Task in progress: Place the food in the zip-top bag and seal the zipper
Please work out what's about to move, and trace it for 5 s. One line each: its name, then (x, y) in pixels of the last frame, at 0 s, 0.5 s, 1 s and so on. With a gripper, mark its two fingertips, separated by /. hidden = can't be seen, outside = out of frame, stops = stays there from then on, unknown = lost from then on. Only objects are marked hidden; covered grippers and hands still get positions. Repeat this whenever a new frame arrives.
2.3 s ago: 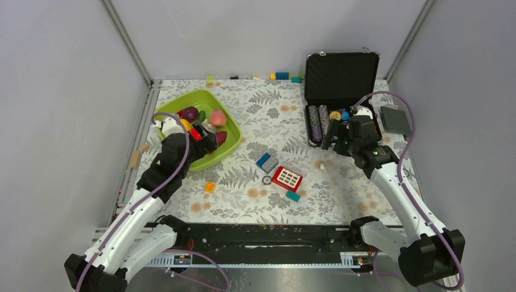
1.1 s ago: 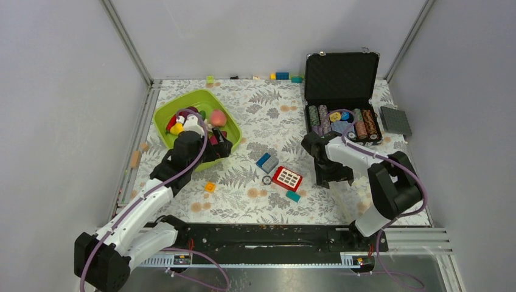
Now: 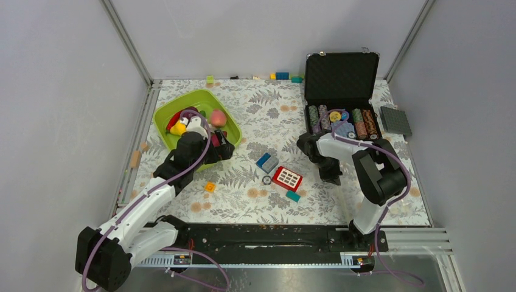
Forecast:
clear zip-top bag: (363, 190) (339, 181) (311, 167) (295, 156) (287, 149) (285, 150) (285, 150) (287, 150) (285, 148) (282, 142) (283, 135)
robot's left gripper: (213, 150)/(233, 146) (225, 151)/(244, 150) (259, 155)/(277, 160) (275, 157)/(277, 158) (274, 149)/(274, 149) (276, 148)/(276, 148) (277, 148)/(277, 148) (277, 148)/(278, 148) (274, 148)/(274, 148) (247, 142)/(247, 141) (252, 139)/(261, 137)
robot's right gripper: (340, 183)/(340, 183) (320, 168)/(320, 168) (293, 154)/(293, 154) (285, 149)/(285, 149) (282, 138)/(293, 138) (271, 139)/(282, 138) (271, 138)/(282, 136) (271, 138)/(283, 137) (281, 144)/(285, 144) (302, 133)/(302, 133) (304, 128)/(304, 128)

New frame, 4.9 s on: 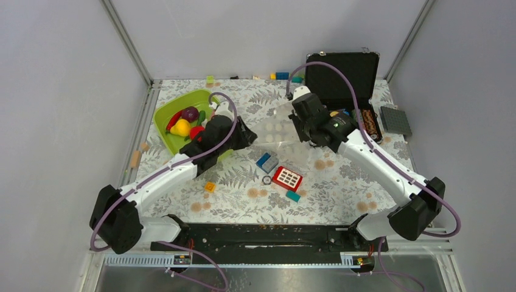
clear zip-top bag: (280, 133) (303, 151) (300, 152) (301, 151) (302, 151) (301, 151) (299, 152) (293, 155) (290, 155) (287, 154) (285, 152)
red tomato: (198, 135) (198, 135) hidden (199, 136) (198, 137) (197, 139) (214, 138) (262, 137) (270, 147) (277, 156) (290, 161)
robot's left gripper: (251, 136)/(256, 135) (262, 143)/(278, 143) (207, 132)/(227, 122) (187, 135)/(206, 123) (186, 141)/(203, 130) (190, 141)/(203, 133) (187, 137)/(201, 128) (257, 132)/(270, 135) (266, 137)/(279, 140) (259, 139)/(278, 144) (221, 127)/(241, 123)
robot's right gripper: (303, 130)/(303, 130) (305, 133)/(305, 133) (299, 134)/(299, 134) (299, 141)/(299, 141) (299, 140)/(299, 140) (299, 140)/(299, 140) (297, 141)/(297, 141) (290, 145)/(290, 145) (283, 147)/(283, 147) (283, 145)/(283, 145) (286, 142)/(286, 142)

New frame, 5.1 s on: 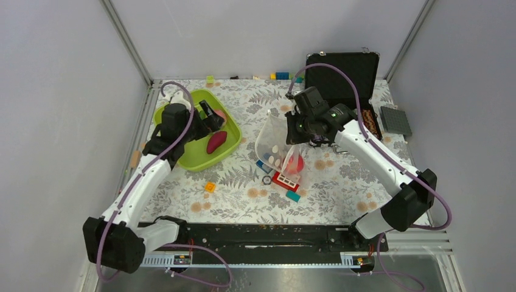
purple sweet potato: (217, 141) (217, 141) (219, 144) (219, 145) (219, 147) (219, 149) stops
robot's left gripper: (204, 128)/(224, 120) (204, 144)/(222, 133) (208, 144)/(225, 132) (211, 143)/(227, 133) (219, 142)/(225, 138) (216, 134)/(222, 131) (210, 144)/(228, 136) (216, 146)/(235, 141) (204, 143)/(222, 137) (200, 131)/(219, 124) (201, 135)/(214, 128)
robot's right gripper: (288, 142)/(288, 142) (290, 141)/(290, 141) (290, 141)/(290, 141) (290, 142)/(290, 142) (290, 142)/(290, 142) (291, 142)/(291, 142) (293, 144)/(293, 144) (294, 143)/(294, 143) (294, 139)/(294, 139) (293, 135)/(293, 135) (299, 132)/(299, 132)

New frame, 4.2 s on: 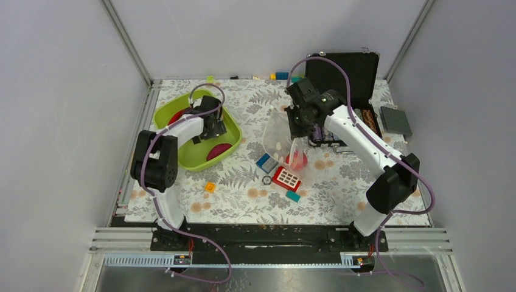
small grey-white toy food: hidden hidden (212, 131) (210, 129) (234, 126) (276, 131) (281, 154) (277, 155) (286, 158) stops
robot's left gripper: (201, 141)/(219, 134) (201, 134)/(218, 126) (208, 130)/(211, 128) (206, 128)/(208, 126) (241, 118)/(243, 118) (279, 131)/(280, 132) (274, 136)/(287, 144) (252, 123)/(271, 131) (214, 124)/(236, 122) (208, 141)/(227, 134) (210, 149)/(229, 143)

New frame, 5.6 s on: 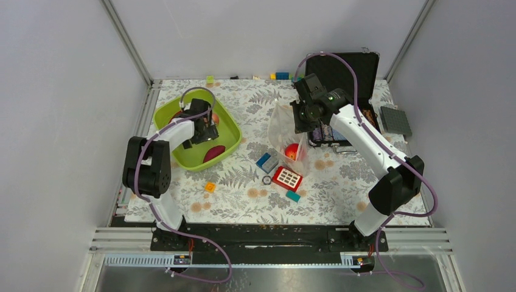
clear zip-top bag: (289, 140) (290, 138) (293, 136) (294, 136) (292, 139) (290, 143) (290, 147) (290, 148) (288, 144) (309, 149) (321, 143)
red tomato: (294, 152) (295, 152) (296, 151) (296, 151) (295, 152) (295, 154) (302, 156) (299, 153) (289, 150) (307, 157) (319, 149)
small grey-white toy food: (289, 159) (291, 161) (295, 163) (296, 164) (296, 165) (297, 166) (302, 170) (306, 172) hidden hidden (322, 163)
pink peach: (211, 119) (210, 120) (211, 120) (211, 120) (234, 112) (271, 103) (283, 125) (298, 159) (292, 158) (314, 164) (325, 156)
robot's left gripper: (191, 146)/(211, 138) (190, 128)/(209, 118) (201, 120)/(219, 113) (207, 127)/(219, 121) (205, 114)/(218, 107) (268, 109)/(281, 114) (278, 129)/(290, 135) (273, 129)/(290, 138) (244, 121)/(266, 127) (206, 119)/(227, 111) (197, 129)/(217, 118)
robot's right gripper: (297, 131)/(297, 131) (297, 128)/(298, 127) (303, 125)/(304, 125) (303, 124)/(304, 124) (302, 127)/(303, 127) (299, 131)/(300, 131) (297, 132)/(298, 131) (297, 131)/(298, 131) (294, 128)/(294, 128) (317, 133)/(317, 133) (332, 124)/(332, 124)

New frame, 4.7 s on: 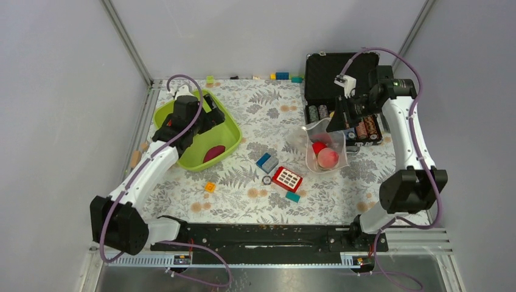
clear zip-top bag: (321, 146) (321, 140) (316, 145) (307, 148) (306, 146) (306, 146) (306, 146) (306, 147) (305, 148) (301, 146) (303, 144)
red tomato: (320, 150) (318, 148) (322, 155) (312, 153) (313, 153) (312, 153) (312, 153) stops
small grey-white toy food: hidden (322, 163) (326, 172) (316, 171) (315, 170) (315, 170) (315, 169) (316, 170) (316, 170) (310, 170) (308, 169)
pink peach: (327, 158) (323, 153) (326, 161) (312, 162) (310, 161) (309, 161) (308, 161) (308, 161) (308, 162) (305, 160) (302, 158)
yellow pear: hidden hidden hidden hidden hidden hidden (194, 127) (239, 130) (280, 134) (293, 142) (298, 136)
robot's left gripper: (203, 124)/(223, 114) (189, 134)/(208, 121) (183, 137)/(202, 123) (179, 139)/(198, 126) (171, 133)/(190, 122) (177, 135)/(191, 127) (184, 127)/(194, 120) (222, 113)/(233, 111) (276, 138)/(280, 149) (284, 142)/(291, 148) (288, 138)/(296, 143)
robot's right gripper: (327, 130)/(327, 130) (329, 119)/(329, 119) (328, 125)/(328, 125) (317, 129)/(317, 129) (314, 127)/(314, 127) (314, 127)/(314, 127) (314, 127)/(314, 127) (309, 130)/(309, 130) (307, 131)/(307, 131) (312, 129)/(312, 129) (316, 128)/(316, 128)

